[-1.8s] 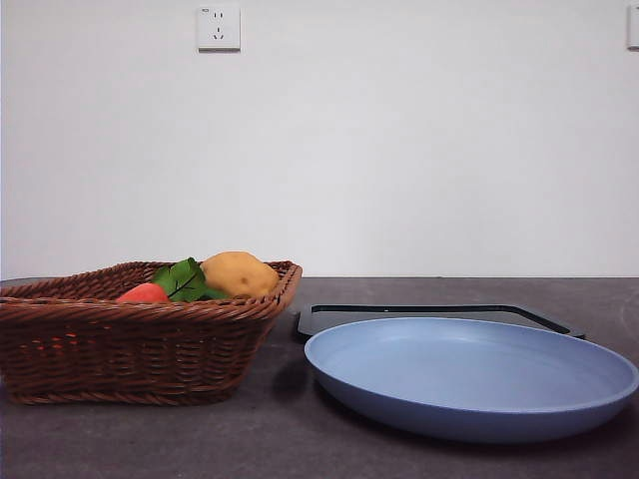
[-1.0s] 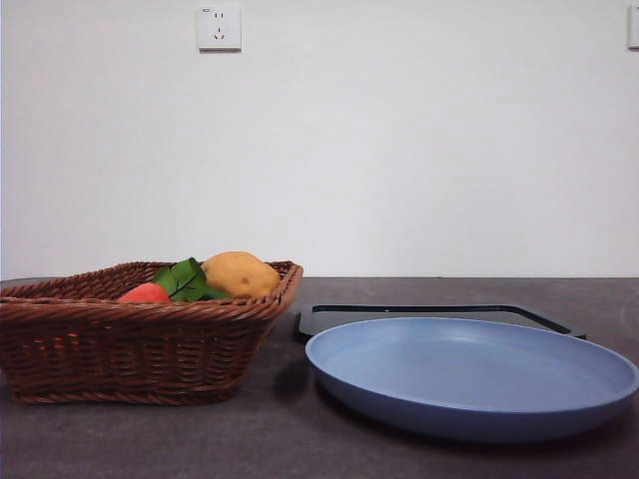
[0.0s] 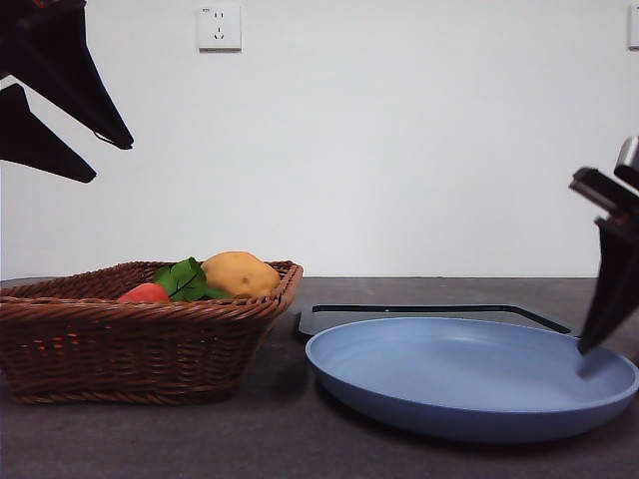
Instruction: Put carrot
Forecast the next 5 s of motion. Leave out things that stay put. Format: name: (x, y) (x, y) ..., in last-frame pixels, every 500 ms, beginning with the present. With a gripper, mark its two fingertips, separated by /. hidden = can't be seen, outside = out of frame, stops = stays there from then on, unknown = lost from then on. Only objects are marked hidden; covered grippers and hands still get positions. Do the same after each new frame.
toy carrot with green leaves: (148, 297) (148, 297) (148, 297) (149, 299) (166, 238) (329, 161) (446, 171) (488, 254) (489, 283) (443, 296) (441, 297)
blue plate: (471, 378) (486, 325) (497, 281) (497, 279) (497, 277) (497, 276) (497, 281) (500, 292) (473, 302) (428, 310) (427, 311)
left gripper: (93, 179)/(130, 146) (96, 204)/(142, 187) (101, 255)/(155, 253) (123, 313)/(153, 315) (154, 235)/(193, 242) (315, 157)/(357, 160) (430, 170)/(473, 172) (438, 169)/(482, 161) (430, 100)/(475, 79) outside outside
right gripper: (582, 351)/(637, 373) (610, 314)/(637, 333) (632, 284)/(637, 300) (631, 282)/(637, 298) (629, 280)/(637, 296) (629, 279)/(637, 295) (629, 281)/(637, 297) (629, 282)/(637, 298) outside (517, 288)/(531, 295) (527, 213)/(553, 224)

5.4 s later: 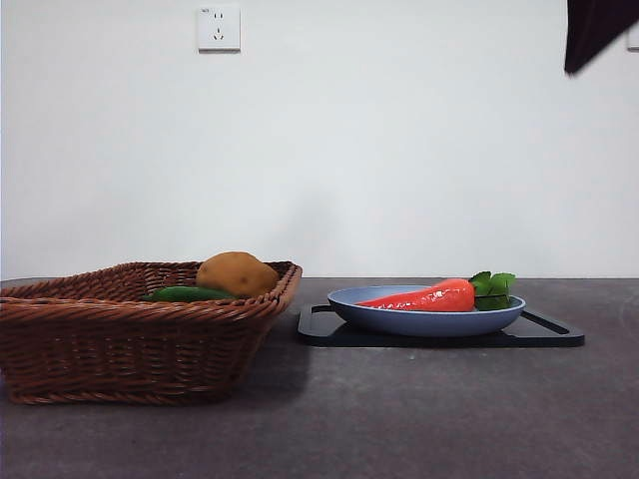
right gripper: (567, 72)/(574, 73) (561, 38)/(566, 45) (595, 112)/(600, 123) (596, 111)/(601, 122) (596, 110)/(600, 121) (596, 110)/(601, 121) (596, 110)/(601, 121) outside outside outside outside

